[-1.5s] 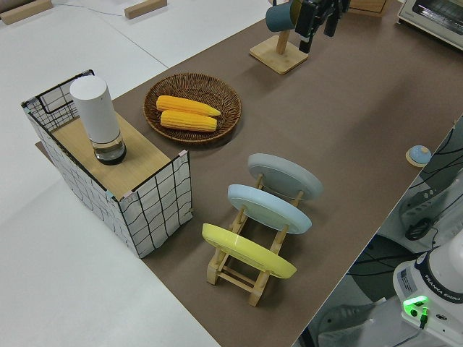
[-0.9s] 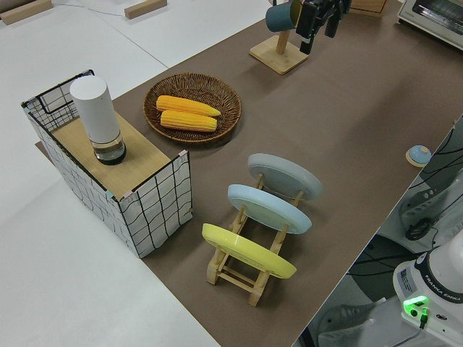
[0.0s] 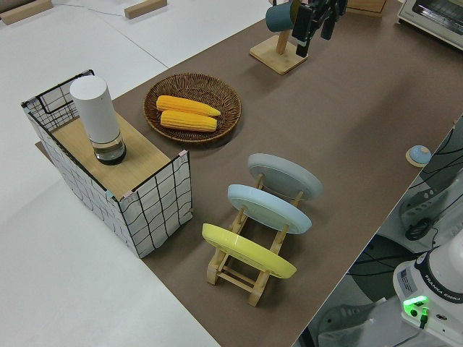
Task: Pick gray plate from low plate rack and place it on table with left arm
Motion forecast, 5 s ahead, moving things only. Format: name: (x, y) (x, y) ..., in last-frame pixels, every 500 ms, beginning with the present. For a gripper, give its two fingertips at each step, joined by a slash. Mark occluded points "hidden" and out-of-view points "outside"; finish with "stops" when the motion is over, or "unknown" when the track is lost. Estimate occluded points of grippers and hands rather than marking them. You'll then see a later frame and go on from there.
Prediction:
gray plate: (285, 179) (285, 179) (285, 179) (285, 179) (285, 179) (285, 179) (285, 178) (285, 177) (286, 176) (287, 175) (300, 147)
black robot gripper: (301, 56)/(326, 38) (284, 78)/(312, 58) (267, 100)/(298, 78) (268, 124)/(298, 100) (271, 147)/(301, 123) (271, 167)/(298, 143) (274, 173)/(295, 153) (278, 176)/(292, 161) (282, 178)/(289, 168) (284, 177)/(290, 168) (295, 149)/(301, 141)

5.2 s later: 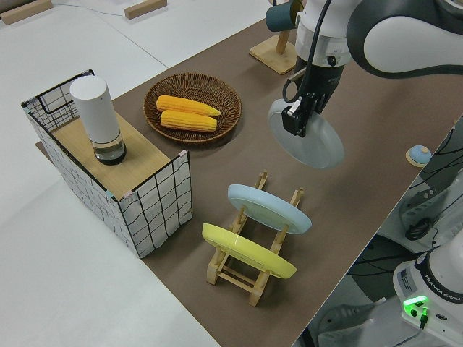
gray plate: (306, 134) (328, 108) (350, 83) (356, 82) (353, 98) (349, 114) (344, 126) (340, 136) (336, 146) (335, 148) (334, 150)
black robot gripper: (301, 135)/(306, 127) (323, 111)/(327, 103) (344, 88)/(348, 80) (349, 87)/(353, 79) (343, 102)/(346, 94) (337, 117)/(340, 109) (332, 129)/(336, 119) (328, 140)/(333, 127) (324, 151)/(331, 135) (316, 143)/(329, 121) (309, 134)/(327, 107)

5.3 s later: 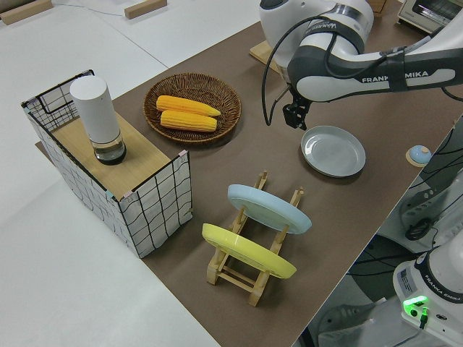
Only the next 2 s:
black robot gripper: (304, 129)/(326, 98) (298, 96)/(323, 69) (298, 86)/(324, 62) (300, 83)/(326, 61) (301, 80)/(328, 61)

